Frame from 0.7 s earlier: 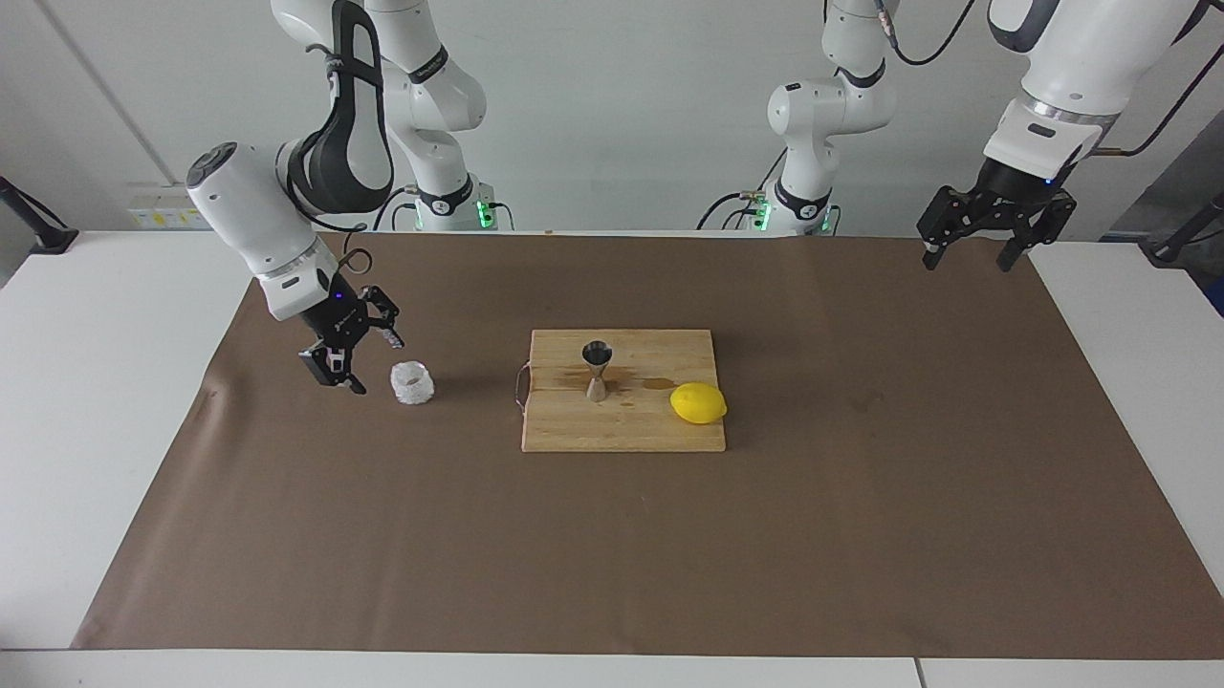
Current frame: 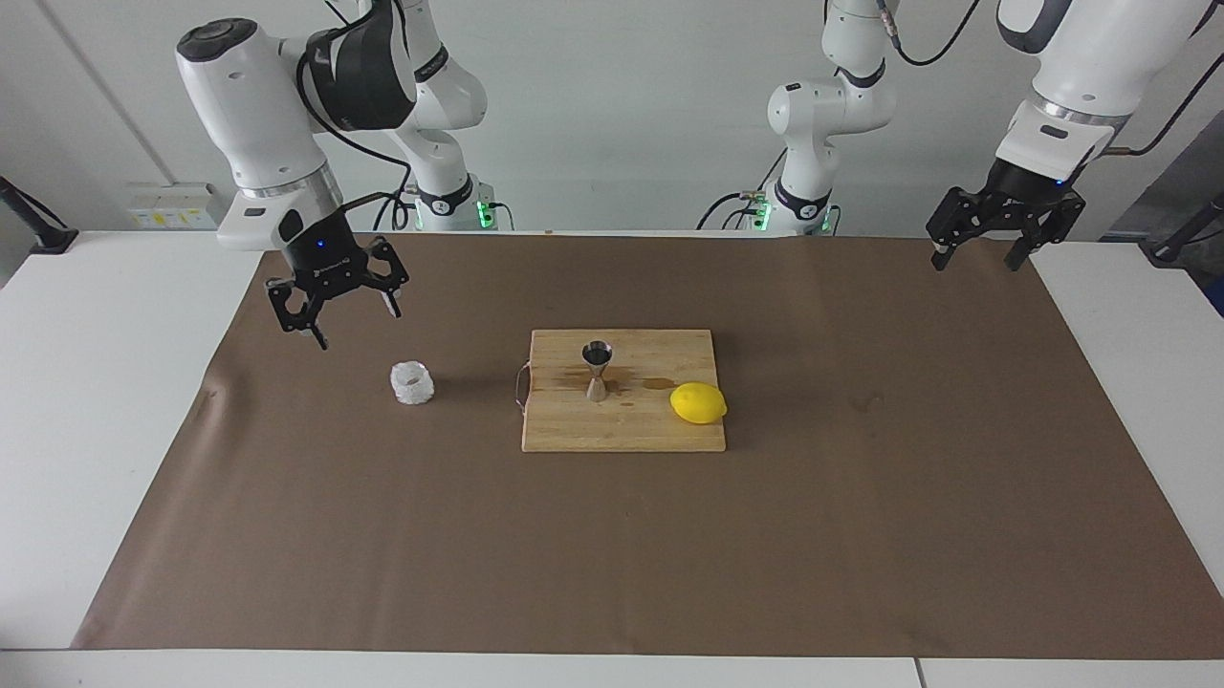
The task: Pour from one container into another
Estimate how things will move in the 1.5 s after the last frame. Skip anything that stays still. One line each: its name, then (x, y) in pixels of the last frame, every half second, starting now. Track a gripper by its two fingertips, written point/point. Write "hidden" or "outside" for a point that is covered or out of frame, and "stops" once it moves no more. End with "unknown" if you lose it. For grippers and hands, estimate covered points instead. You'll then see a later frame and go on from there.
robot's left gripper: (944, 264)/(1012, 264) (943, 259)/(1009, 258) (937, 255)/(1003, 253) (917, 246)/(982, 246)
robot's right gripper: (328, 343)/(395, 315) (319, 284)/(389, 279) (325, 254)/(391, 254) (318, 251)/(385, 254)

